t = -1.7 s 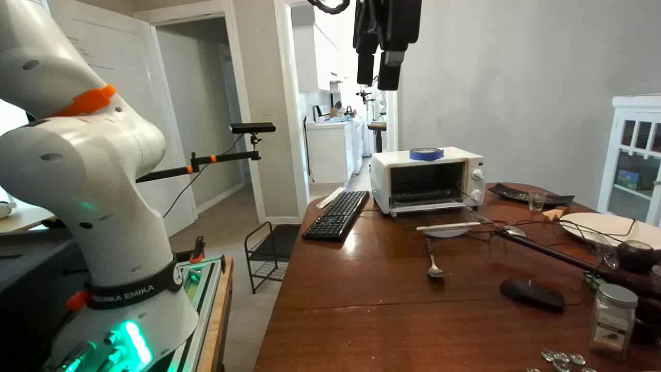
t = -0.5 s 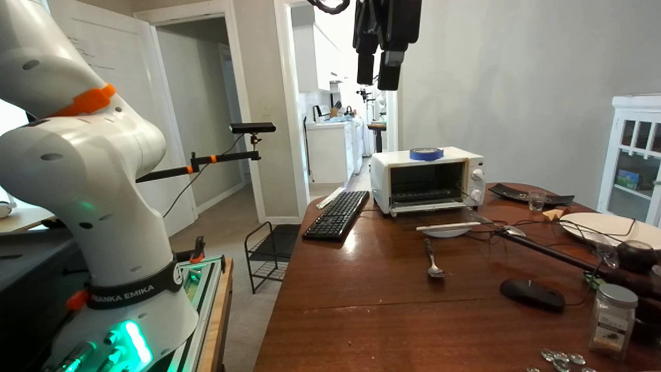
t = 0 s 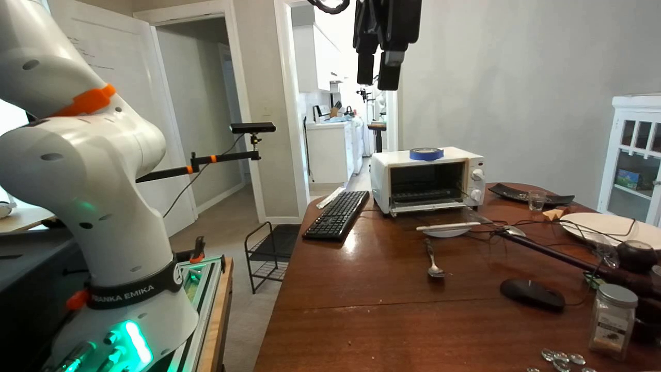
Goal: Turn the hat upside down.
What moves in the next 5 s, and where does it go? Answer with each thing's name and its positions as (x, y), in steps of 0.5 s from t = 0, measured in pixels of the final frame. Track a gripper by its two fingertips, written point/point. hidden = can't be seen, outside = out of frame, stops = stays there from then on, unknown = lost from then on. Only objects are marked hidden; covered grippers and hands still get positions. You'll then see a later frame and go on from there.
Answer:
gripper: (387, 90)/(365, 86) (387, 90)/(365, 86) (387, 90)/(365, 86) (451, 83)/(413, 84) (572, 137)/(502, 133) outside/(607, 213) outside outside outside outside outside

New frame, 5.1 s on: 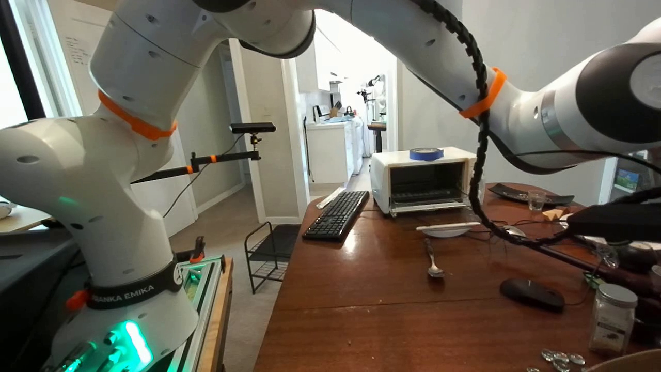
straw hat: (642, 366) (636, 311) (587, 167) (562, 118) (534, 141) (516, 139) (482, 137) (463, 138) (442, 138) (408, 135) (380, 130)
gripper: outside outside (640, 70)/(632, 71) (587, 33)/(581, 32) (552, 116)/(547, 113) (538, 121)/(534, 118) (507, 125)/(503, 122) (493, 127)/(490, 125) (465, 144)/(464, 143) (435, 138)/(434, 136) (405, 131)/(404, 129)

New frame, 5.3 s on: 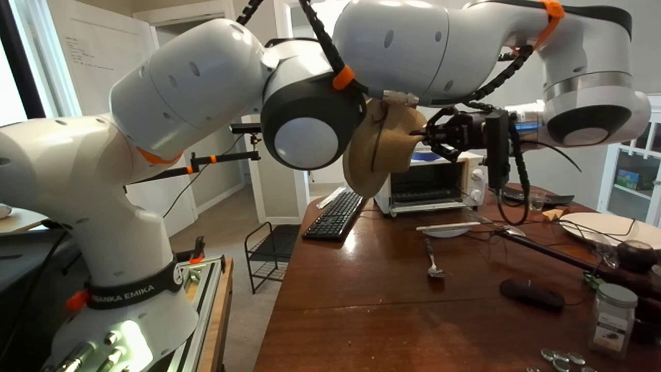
straw hat: (382, 141) (384, 171) (376, 258) stops
metal fork: (433, 260) (434, 261) (453, 266) stops
gripper: (411, 141)/(410, 138) (418, 162)/(417, 155) (431, 167)/(426, 136) (420, 173)/(407, 136) (409, 214)/(396, 173) (462, 227)/(434, 189) (466, 227)/(437, 190) (451, 267)/(423, 231) (439, 283)/(414, 248) (446, 286)/(419, 252) (439, 282)/(416, 252)

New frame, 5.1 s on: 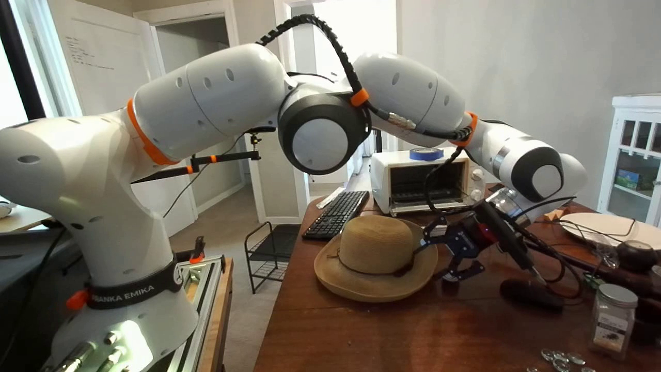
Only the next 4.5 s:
straw hat: (376, 258) (371, 257) (384, 254) (427, 251) (491, 253) (555, 254) (576, 265) (561, 283) (544, 292) (525, 285)
gripper: (434, 280)/(415, 255) (423, 271)/(419, 266) (425, 267)/(424, 266) (471, 207)/(470, 206) (503, 94)/(501, 93) (555, 84)/(552, 84) (519, 201)/(517, 200) (477, 227)/(476, 226) (452, 229)/(451, 228) (445, 232)/(443, 230)

